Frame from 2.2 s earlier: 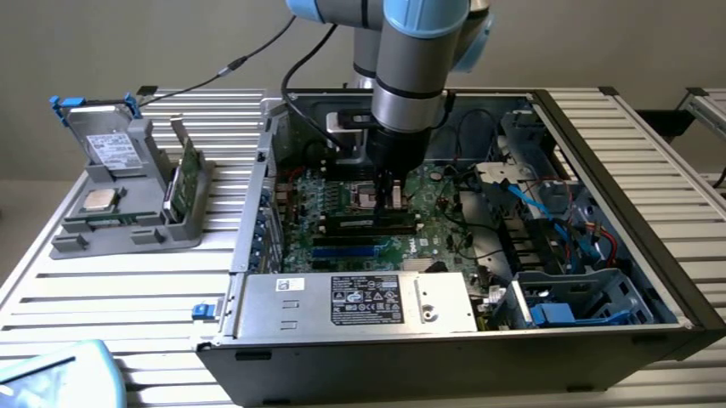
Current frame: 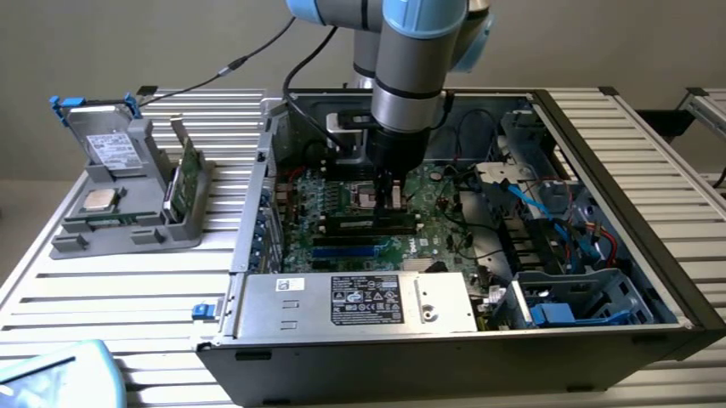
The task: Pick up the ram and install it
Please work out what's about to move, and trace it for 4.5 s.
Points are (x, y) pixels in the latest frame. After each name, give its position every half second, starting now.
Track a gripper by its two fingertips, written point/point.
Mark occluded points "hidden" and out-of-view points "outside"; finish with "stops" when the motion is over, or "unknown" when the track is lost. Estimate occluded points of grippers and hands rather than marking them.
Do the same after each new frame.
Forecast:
gripper: (379, 222)/(379, 223) (379, 222)/(380, 223) (379, 222)/(380, 223) (378, 218)/(380, 227) (378, 215)/(380, 230) (372, 210)/(375, 228) stops

